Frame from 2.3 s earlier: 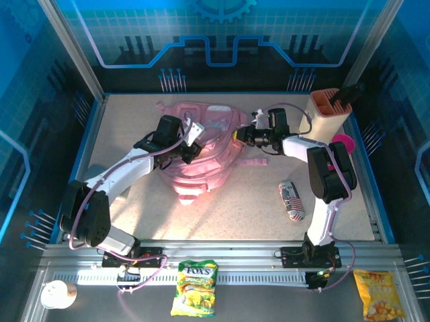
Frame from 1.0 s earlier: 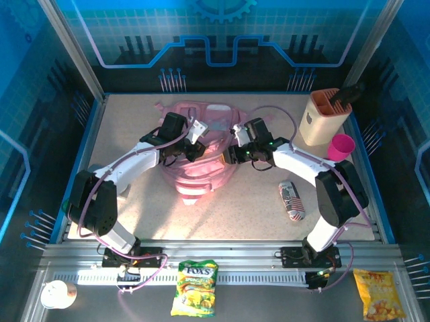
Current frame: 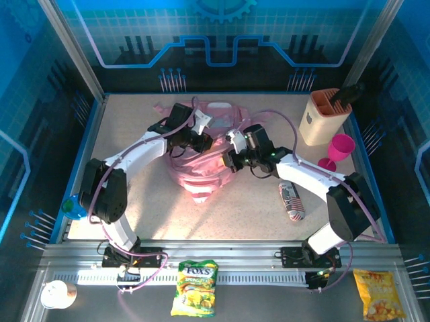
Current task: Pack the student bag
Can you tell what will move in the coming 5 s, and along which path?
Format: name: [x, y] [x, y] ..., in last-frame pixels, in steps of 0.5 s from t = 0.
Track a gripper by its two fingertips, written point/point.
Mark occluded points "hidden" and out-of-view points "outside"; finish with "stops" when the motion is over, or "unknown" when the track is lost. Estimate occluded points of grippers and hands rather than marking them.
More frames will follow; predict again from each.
pink backpack: [204, 146] [207, 144] [208, 143] [207, 143] [206, 143] [206, 142] [206, 142] [206, 142] [208, 142] stops
robot's left gripper: [212, 143]/[212, 143] [218, 140]/[218, 140] [217, 138]/[218, 138] [216, 139]/[217, 139] [201, 141]/[212, 142] [207, 164]/[216, 162] [213, 162]/[216, 161] [215, 162]/[215, 162] [198, 167]/[198, 167] [205, 161]/[205, 161] [215, 163]/[215, 163]
robot's right gripper: [223, 160]/[223, 159] [217, 162]/[220, 161] [233, 141]/[242, 146] [227, 137]/[231, 142] [224, 140]/[226, 142] [222, 139]/[224, 141] [223, 139]/[224, 141] [223, 139]/[224, 141] [229, 138]/[230, 139] [228, 134]/[232, 143] [219, 140]/[224, 149]

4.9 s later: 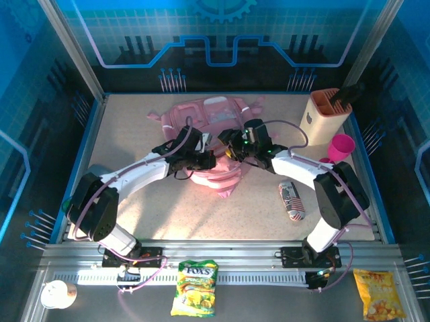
pink backpack: [210, 140] [210, 140] [215, 141] [219, 142] stops
light blue pencil pouch: [107, 182] [107, 182] [107, 182] [107, 182] [107, 182] [107, 182] [112, 180] [117, 177] [127, 175] [138, 173] [143, 172]
robot's left gripper: [215, 163]/[215, 163] [212, 164]/[212, 164] [197, 163]/[197, 163] [186, 145]/[186, 145] [174, 134]/[182, 135] [128, 159]/[150, 150] [103, 180]/[121, 165] [110, 183]/[127, 168] [142, 178]/[161, 167] [131, 175]/[149, 160] [132, 179]/[148, 162]
robot's right gripper: [219, 139]/[224, 148] [222, 145]/[224, 147] [235, 137]/[236, 139] [237, 137]/[238, 139] [234, 138]/[238, 143] [243, 136]/[259, 148] [247, 132]/[267, 142] [247, 133]/[267, 143] [246, 131]/[265, 142] [242, 132]/[262, 142] [239, 135]/[258, 144]

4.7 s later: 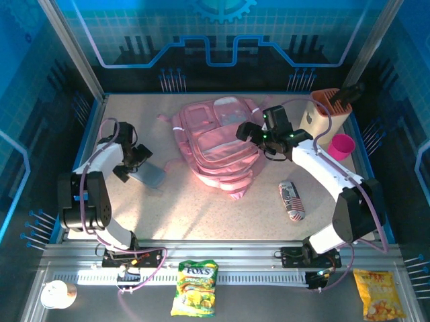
light blue pencil pouch: [142, 172] [144, 172] [147, 168] [156, 159] [168, 150] [185, 139] [230, 124] [259, 126] [269, 131] stops
robot's left gripper: [129, 175]/[146, 159] [132, 178]/[148, 163] [135, 178]/[149, 165] [153, 154]/[161, 140] [171, 148]/[178, 135] [169, 145]/[179, 127] [180, 141]/[199, 135] [212, 144]/[225, 154] [217, 149]/[228, 163] [217, 150]/[228, 164] [220, 149]/[226, 157]
robot's right gripper: [241, 134]/[261, 143] [238, 135]/[258, 144] [235, 135]/[254, 144] [204, 143]/[220, 149] [180, 143]/[194, 149] [182, 147]/[187, 150] [235, 131]/[240, 133] [264, 135]/[270, 138] [267, 138]/[273, 141] stops

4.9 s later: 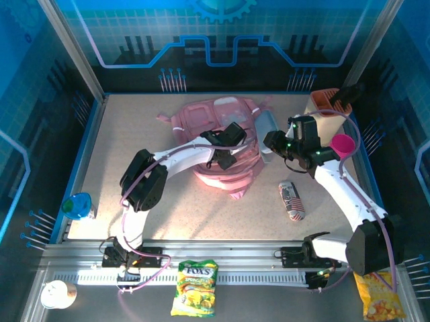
light blue pencil pouch: [268, 132] [271, 134] [252, 132] [233, 131] [225, 127] [226, 134] hidden hidden hidden hidden hidden
robot's left gripper: [219, 150]/[226, 161] [220, 145]/[222, 147] [218, 133]/[218, 133] [220, 125]/[221, 126] [218, 118]/[219, 118] [220, 118]/[221, 119] [220, 119]/[221, 119] [226, 124]/[226, 124] [214, 139]/[230, 141] [184, 140]/[192, 133] [189, 143]/[197, 134]
robot's right gripper: [266, 139]/[272, 143] [270, 141]/[276, 144] [266, 153]/[271, 158] [230, 141]/[235, 145] [223, 124]/[229, 134] [229, 144]/[236, 152] [221, 136]/[225, 140] [247, 131]/[256, 141] [262, 130]/[275, 142] [251, 135]/[263, 146] [243, 139]/[256, 149]

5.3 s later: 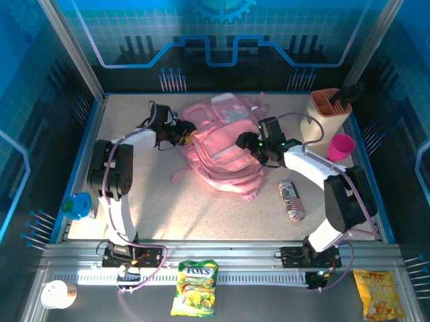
pink backpack: [222, 142] [220, 139] [218, 136] [218, 136] [218, 136] [218, 136] [218, 135] [218, 135] [218, 134] [218, 134] [203, 128]
robot's left gripper: [193, 136]/[197, 131] [189, 140]/[190, 139] [190, 144]/[190, 143] [191, 143]/[191, 142] [191, 143]/[191, 142] [191, 143]/[191, 142] [191, 142]/[191, 141] [192, 140]/[192, 139] [190, 139]/[190, 138] [189, 138]/[190, 138] [171, 143]/[174, 133]
robot's right gripper: [239, 143]/[252, 152] [234, 124]/[247, 131] [238, 124]/[255, 129] [199, 159]/[210, 160] [192, 157]/[199, 159] [192, 153]/[199, 154] [198, 153]/[199, 154] [221, 163]/[222, 163] [222, 164]/[226, 165] [236, 163]/[237, 163] [216, 156]/[216, 156]

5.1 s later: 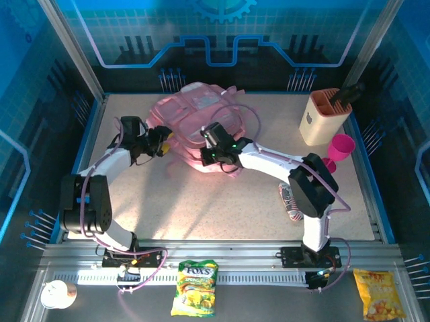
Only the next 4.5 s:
pink backpack: [199, 126] [196, 127] [195, 128] [201, 129] [207, 130] [208, 131] [207, 130] [206, 130] [202, 131] [201, 131]
robot's left gripper: [169, 145]/[173, 134] [169, 151]/[171, 142] [174, 146]/[174, 144] [175, 145]/[176, 145] [175, 130]/[177, 125] [164, 143]/[168, 132] [177, 150]/[179, 142] [179, 146]/[179, 145] [176, 144]/[176, 143] [175, 144]/[175, 144]
robot's right gripper: [205, 155]/[205, 155] [186, 155]/[186, 155] [186, 155]/[186, 155] [224, 146]/[224, 146] [219, 148]/[219, 148] [189, 154]/[190, 154] [187, 155]/[187, 155] [206, 158]/[206, 158] [234, 137]/[235, 137] [225, 135]/[238, 135]

